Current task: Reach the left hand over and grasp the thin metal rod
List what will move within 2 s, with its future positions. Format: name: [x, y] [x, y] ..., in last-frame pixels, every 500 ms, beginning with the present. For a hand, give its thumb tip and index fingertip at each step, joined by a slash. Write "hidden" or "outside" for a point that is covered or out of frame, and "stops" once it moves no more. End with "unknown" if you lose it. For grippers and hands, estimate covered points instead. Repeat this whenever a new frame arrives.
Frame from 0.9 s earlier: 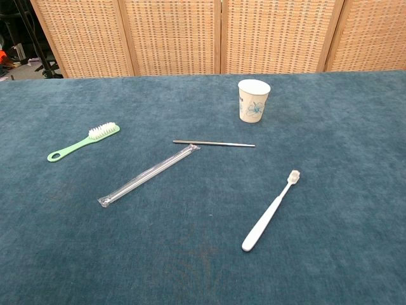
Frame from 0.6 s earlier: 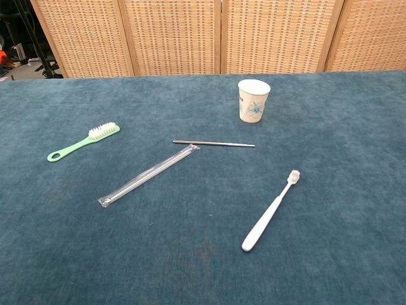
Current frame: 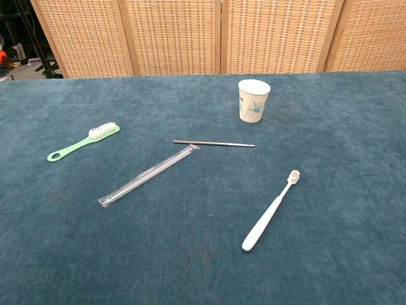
five-fingered robot hand: outside [66, 117]/[98, 69] [126, 131]/[153, 101] [168, 155]/[189, 133] [186, 161]/[204, 140]

